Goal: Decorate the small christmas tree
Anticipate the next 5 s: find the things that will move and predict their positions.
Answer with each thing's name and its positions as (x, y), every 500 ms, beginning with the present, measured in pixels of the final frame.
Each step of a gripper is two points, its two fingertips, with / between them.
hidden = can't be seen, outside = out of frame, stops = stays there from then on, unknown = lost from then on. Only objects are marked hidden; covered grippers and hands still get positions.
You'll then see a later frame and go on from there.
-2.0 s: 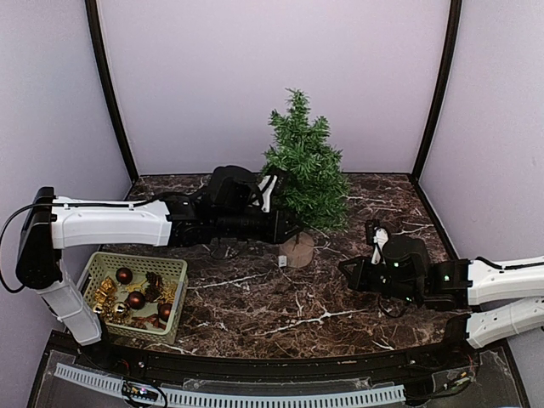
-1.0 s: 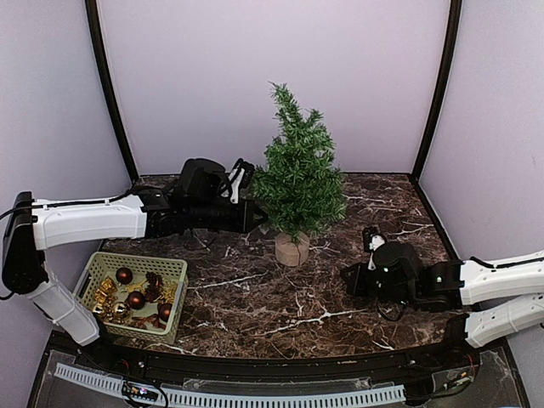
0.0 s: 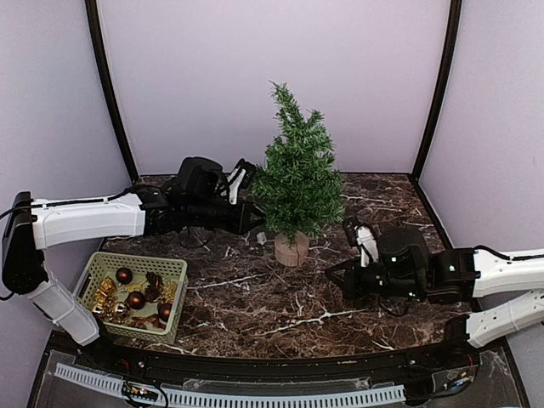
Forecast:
small green christmas tree: (299, 179) (299, 179) (298, 179) (295, 179) (290, 178) (289, 178) (288, 178) stops
thin wire string lights with white battery box: (261, 237) (260, 237) (259, 235) (264, 224) (266, 218) (266, 218) (266, 218) (267, 216) stops
robot's left gripper: (263, 218)/(264, 218) (263, 217)/(263, 217) (260, 217)/(260, 217) (253, 212)/(254, 213) (249, 209)/(249, 209) (249, 209)/(249, 209) (249, 209)/(249, 209) (249, 209)/(249, 209) (243, 203)/(246, 204) (218, 195)/(237, 201) (229, 230)/(250, 238)
robot's right gripper: (326, 272)/(327, 272) (311, 267)/(312, 267) (332, 240)/(332, 240) (341, 273)/(341, 273) (345, 257)/(345, 257) (334, 242)/(335, 241) (333, 209)/(334, 209) (336, 212)/(336, 212) (315, 247)/(316, 247) (305, 243)/(305, 243) (301, 245)/(301, 245)

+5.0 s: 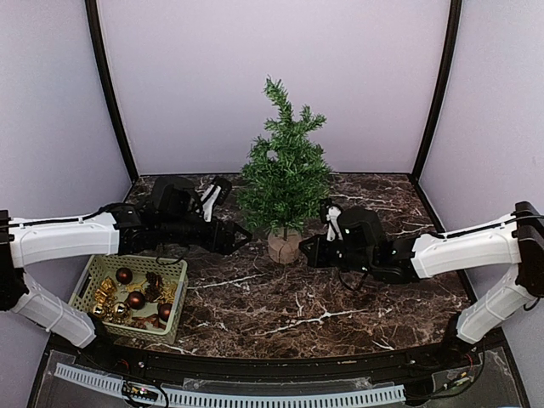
small green christmas tree: (285, 177) (281, 176) (278, 175) (277, 174) (277, 174) (277, 174) (277, 174) (277, 174) (276, 174) (271, 172) (271, 172)
robot's left gripper: (230, 230)/(251, 237) (243, 227)/(246, 227) (231, 209)/(232, 209) (200, 190)/(218, 193) (231, 217)/(244, 220) (247, 225)/(264, 229) (257, 223)/(260, 224) (250, 224)/(250, 224) (237, 214)/(238, 214) (233, 210)/(234, 210) (233, 211)/(233, 211)
robot's right gripper: (300, 245)/(301, 245) (298, 245)/(298, 245) (279, 248)/(279, 248) (280, 236)/(280, 236) (283, 234)/(284, 234) (282, 233)/(283, 233) (283, 233)/(283, 233) (296, 226)/(296, 226) (286, 252)/(286, 252) (291, 268)/(314, 266) (302, 256)/(326, 257)

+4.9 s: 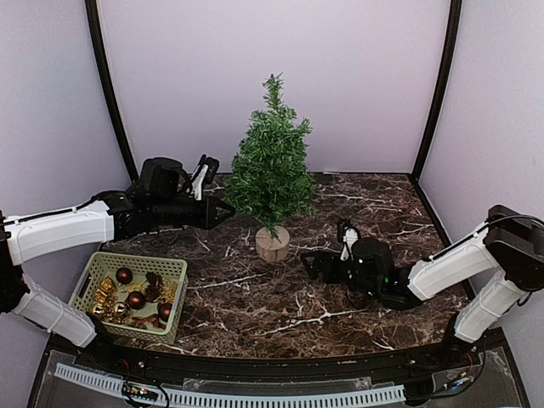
robot's left gripper: (233, 211)/(233, 211) (232, 211)/(233, 211) (231, 210)/(232, 210) (227, 207)/(228, 207) (228, 205)/(228, 205) (229, 207)/(229, 207) (230, 207)/(230, 207) (229, 207)/(230, 207) (229, 207)/(229, 207) (228, 207)/(228, 207) (215, 201)/(229, 204)
robot's right gripper: (302, 256)/(327, 257) (288, 252)/(308, 250) (294, 250)/(295, 250) (363, 225)/(364, 225) (360, 242)/(386, 247) (278, 264)/(297, 253) (238, 248)/(257, 238) (262, 245)/(270, 243) (282, 240)/(282, 240) (269, 263)/(270, 263) (273, 239)/(274, 239)

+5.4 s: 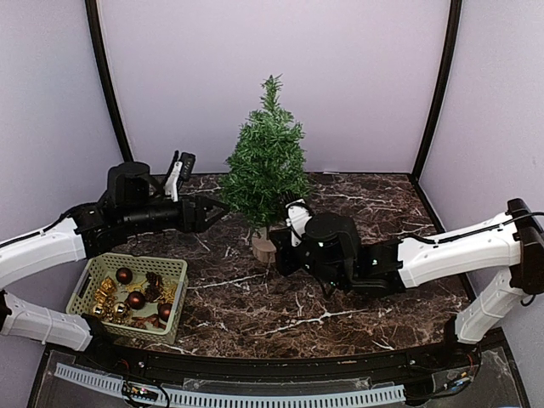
small green christmas tree: (266, 173) (266, 173) (266, 173) (265, 173) (264, 174) (263, 175) (261, 176) (259, 177) (251, 178) stops
robot's left gripper: (213, 206)/(229, 209) (243, 229)/(261, 229) (251, 229)/(256, 228) (249, 229)/(249, 229) (245, 230)/(246, 230) (242, 228)/(243, 228) (234, 223)/(235, 223) (232, 223)/(232, 223) (222, 217)/(222, 217) stops
robot's right gripper: (271, 235)/(271, 234) (265, 230)/(265, 229) (270, 214)/(270, 214) (281, 212)/(282, 212) (276, 230)/(276, 229) (275, 243)/(291, 239) (290, 252)/(316, 247) (268, 260)/(289, 255) (342, 225)/(342, 225) (296, 247)/(315, 240) (213, 276)/(233, 268)

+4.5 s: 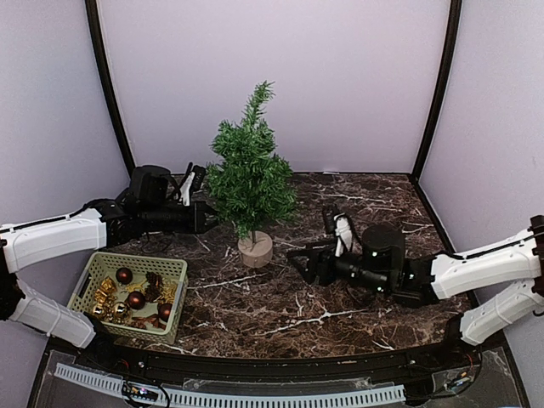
robot's left gripper: (222, 218)/(223, 218) (222, 218)/(222, 218) (222, 218)/(223, 218) (220, 217)/(221, 217) (211, 216)/(212, 216) (200, 211)/(210, 211) (194, 202)/(209, 205) (223, 225)/(238, 225) (232, 221)/(237, 221) stops
robot's right gripper: (288, 254)/(307, 246) (211, 277)/(231, 269) (210, 281)/(219, 279) (269, 272)/(269, 272) (363, 223)/(363, 223) (370, 241)/(371, 241) (365, 233)/(366, 234) (350, 251)/(364, 254) (328, 246)/(347, 243) (272, 251)/(293, 242) (279, 255)/(280, 254)

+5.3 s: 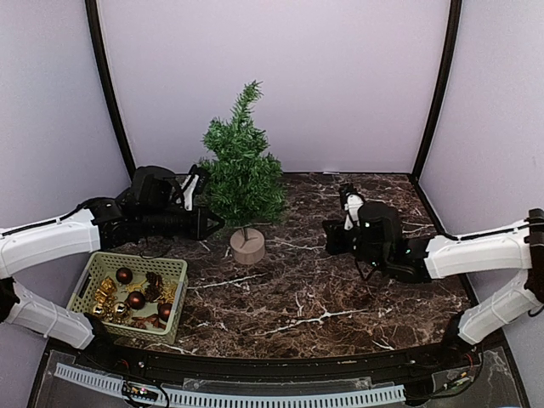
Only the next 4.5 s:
thin wire string lights with white battery box: (253, 231) (265, 221) (264, 221) (265, 221) (266, 221) (266, 220) (267, 220) (269, 219) (266, 221) (264, 222)
robot's left gripper: (221, 222)/(222, 222) (206, 214)/(207, 214) (206, 217)/(207, 217) (209, 218)/(210, 218) (211, 218)/(211, 218) (210, 218)/(211, 218) (210, 218)/(210, 218) (209, 219)/(210, 219) (196, 214)/(211, 218) (187, 184)/(199, 194)
robot's right gripper: (325, 223)/(325, 223) (405, 214)/(406, 214) (395, 249)/(413, 257) (361, 239)/(375, 242) (299, 254)/(313, 248) (282, 231)/(294, 226) (315, 218)/(315, 218) (337, 214)/(338, 214) (334, 210)/(335, 210) (322, 208)/(323, 208)

